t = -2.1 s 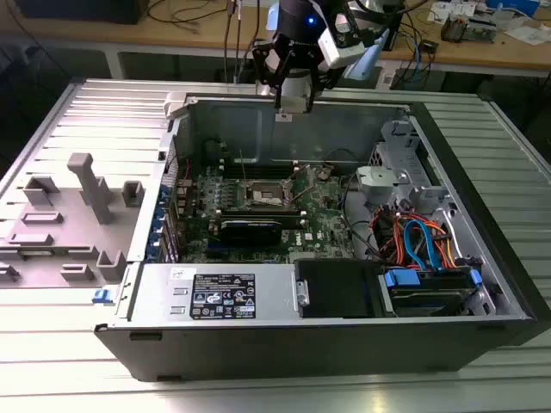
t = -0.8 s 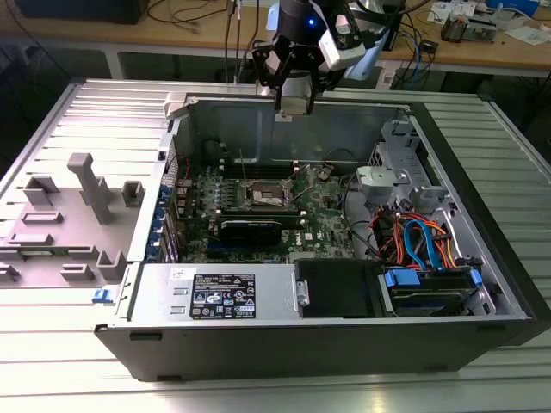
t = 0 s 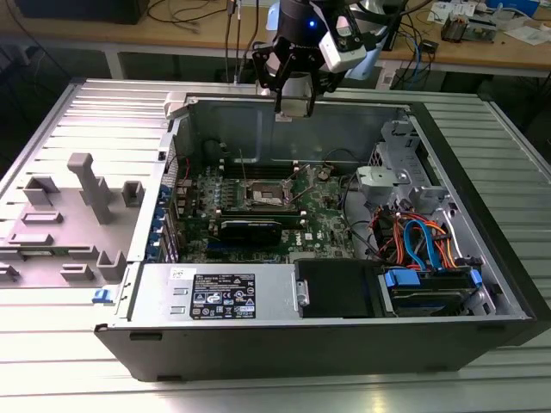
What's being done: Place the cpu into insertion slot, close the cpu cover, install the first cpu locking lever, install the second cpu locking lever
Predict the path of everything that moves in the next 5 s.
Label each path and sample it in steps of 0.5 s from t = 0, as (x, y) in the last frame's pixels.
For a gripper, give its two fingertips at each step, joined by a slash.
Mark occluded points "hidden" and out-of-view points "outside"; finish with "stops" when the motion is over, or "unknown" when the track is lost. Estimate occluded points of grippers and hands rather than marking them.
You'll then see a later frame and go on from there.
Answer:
silver square CPU chip: (294, 108) (294, 108) (294, 110) (294, 111) (294, 114) (294, 114) (294, 116) (295, 117) stops
gripper: (305, 111)/(278, 109) (305, 112)/(278, 110) (306, 112)/(278, 110) (306, 113)/(278, 111) (306, 116)/(278, 113) (307, 116)/(279, 113) (307, 118)/(279, 114) (307, 120)/(279, 116) stops

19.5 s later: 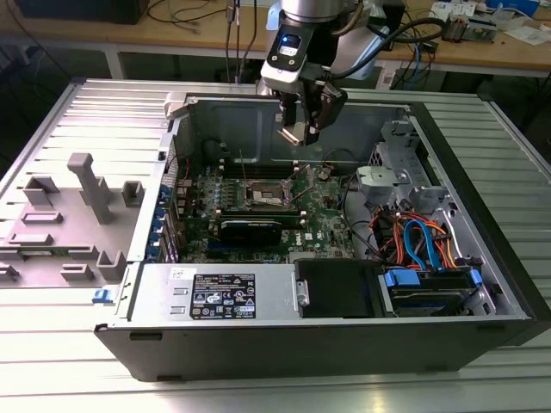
silver square CPU chip: (296, 132) (296, 133) (296, 133) (296, 133) (296, 133) (296, 135) (296, 136) (295, 139) (294, 143) (292, 146) (291, 149)
gripper: (306, 142)/(288, 127) (306, 142)/(288, 127) (306, 142)/(288, 127) (306, 142)/(288, 127) (306, 143)/(289, 128) (305, 145)/(289, 129) (304, 147)/(290, 130) (302, 149)/(289, 132) (301, 153)/(289, 137) (299, 157)/(289, 140) (297, 160)/(288, 143)

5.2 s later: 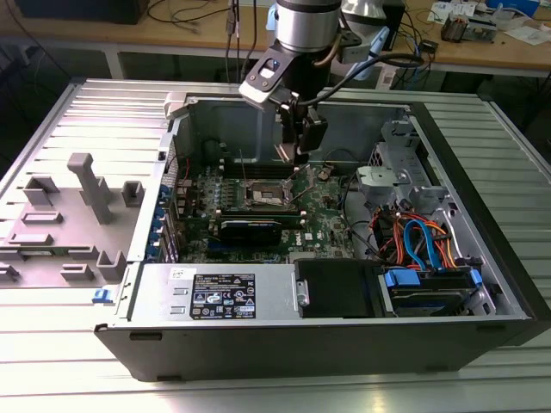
silver square CPU chip: (290, 151) (290, 151) (290, 151) (290, 151) (290, 152) (288, 153) (282, 155) (278, 156) stops
gripper: (297, 161)/(287, 144) (296, 162)/(287, 145) (296, 163)/(287, 146) (296, 163)/(287, 146) (296, 163)/(287, 146) (294, 164)/(288, 147) (286, 166)/(281, 148) (282, 168)/(277, 150) stops

